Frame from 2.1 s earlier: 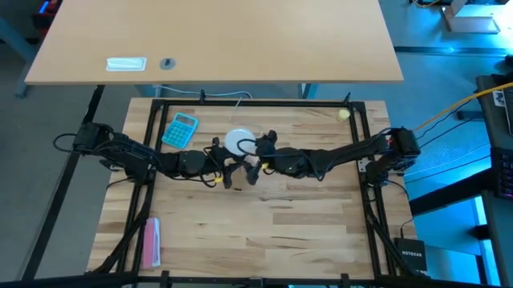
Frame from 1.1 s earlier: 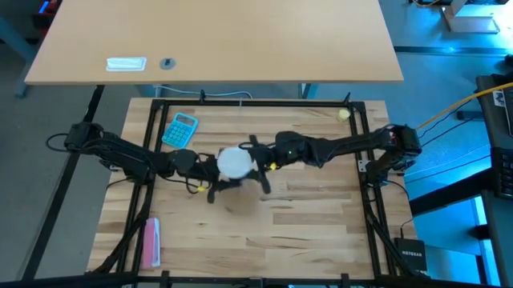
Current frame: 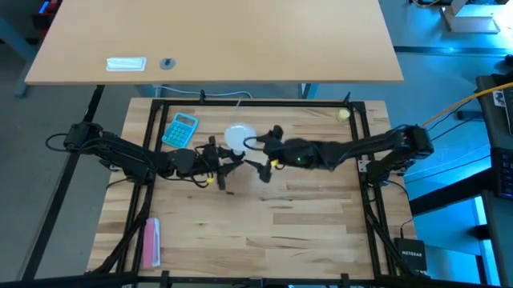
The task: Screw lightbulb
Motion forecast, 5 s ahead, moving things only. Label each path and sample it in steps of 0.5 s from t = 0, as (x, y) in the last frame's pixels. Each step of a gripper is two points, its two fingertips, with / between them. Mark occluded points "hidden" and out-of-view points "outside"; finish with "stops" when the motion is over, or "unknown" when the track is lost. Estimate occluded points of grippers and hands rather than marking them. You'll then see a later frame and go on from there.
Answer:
white light bulb: (240, 139) (240, 142) (244, 166) (245, 150) (245, 134) (244, 131) (240, 143) (239, 142) (240, 131) (242, 121) (240, 121)
lamp socket with round wooden base: (233, 171) (233, 171) (224, 192) (227, 180) (229, 167) (231, 166) (234, 175) (233, 173) (230, 165) (227, 157) (227, 158)
robot's left gripper: (242, 155)/(244, 162) (241, 153)/(243, 160) (242, 178)/(239, 185) (243, 183)/(240, 190) (242, 151)/(244, 158) (238, 143)/(241, 149) (240, 147)/(242, 154) (241, 177)/(238, 185) (244, 160)/(243, 168) (237, 137)/(240, 144) (236, 136)/(239, 142)
robot's right gripper: (245, 159)/(252, 139) (229, 151)/(235, 137) (236, 182)/(232, 173) (235, 181)/(231, 171) (247, 156)/(253, 136) (232, 138)/(240, 124) (231, 138)/(234, 131) (239, 179)/(234, 170) (243, 166)/(241, 147) (243, 136)/(252, 122) (227, 128)/(236, 116)

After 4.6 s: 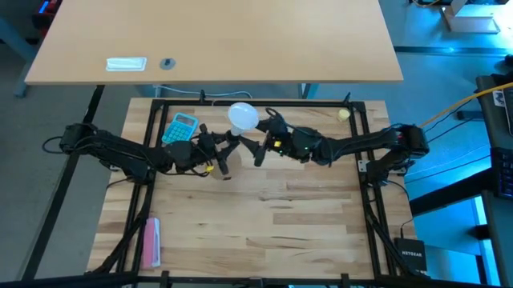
white light bulb: (242, 118) (240, 121) (242, 138) (245, 151) (244, 137) (241, 122) (237, 116) (236, 127) (240, 149) (246, 137) (241, 122)
lamp socket with round wooden base: (227, 155) (227, 158) (226, 174) (227, 187) (231, 173) (229, 158) (227, 152) (228, 162) (229, 181) (232, 172) (228, 157)
robot's left gripper: (236, 136)/(240, 143) (236, 137)/(239, 143) (242, 159)/(242, 167) (242, 174)/(240, 181) (244, 158)/(243, 166) (235, 134)/(239, 140) (233, 132)/(237, 138) (237, 142)/(240, 149) (242, 175)/(239, 183) (243, 157)/(243, 165) (238, 139)/(241, 146)
robot's right gripper: (239, 136)/(247, 122) (228, 125)/(235, 115) (230, 156)/(228, 148) (232, 166)/(228, 157) (244, 154)/(244, 134) (237, 135)/(243, 122) (224, 126)/(232, 112) (225, 136)/(226, 127) (234, 170)/(230, 161) (244, 151)/(245, 130) (245, 142)/(248, 126)

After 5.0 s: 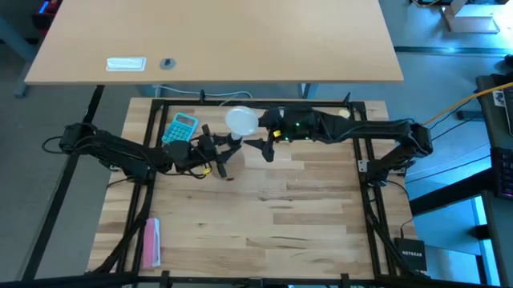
white light bulb: (241, 122) (240, 118) (239, 123) (245, 147) (256, 140) (268, 146) (278, 157) (282, 165) (283, 170) stops
lamp socket with round wooden base: (228, 157) (227, 154) (227, 160) (227, 181) (228, 170) stops
robot's left gripper: (238, 139)/(241, 146) (236, 135)/(239, 141) (237, 140)/(240, 146) (240, 176)/(237, 184) (238, 152)/(238, 160) (241, 157)/(241, 164) (237, 162)/(237, 173) (217, 164)/(217, 176) (215, 164)/(214, 177) (211, 154)/(210, 168) (198, 146)/(199, 157)
robot's right gripper: (245, 142)/(248, 126) (226, 132)/(230, 119) (226, 133)/(227, 126) (237, 172)/(231, 164) (252, 150)/(252, 142) (268, 156)/(270, 149) (282, 163)/(284, 157) (289, 171)/(290, 165) (287, 175)/(288, 164) (300, 170)/(302, 152) (300, 166)/(302, 152)

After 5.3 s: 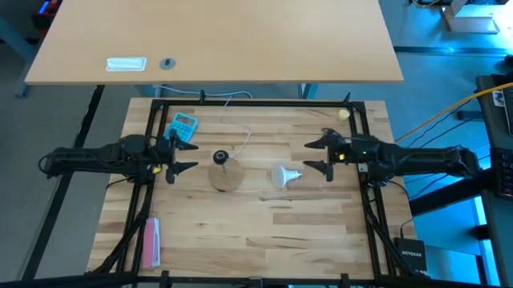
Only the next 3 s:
robot's right gripper: (302, 162)/(304, 147) (313, 159)/(314, 145) (316, 155)/(319, 143) (316, 169)/(315, 156) stops

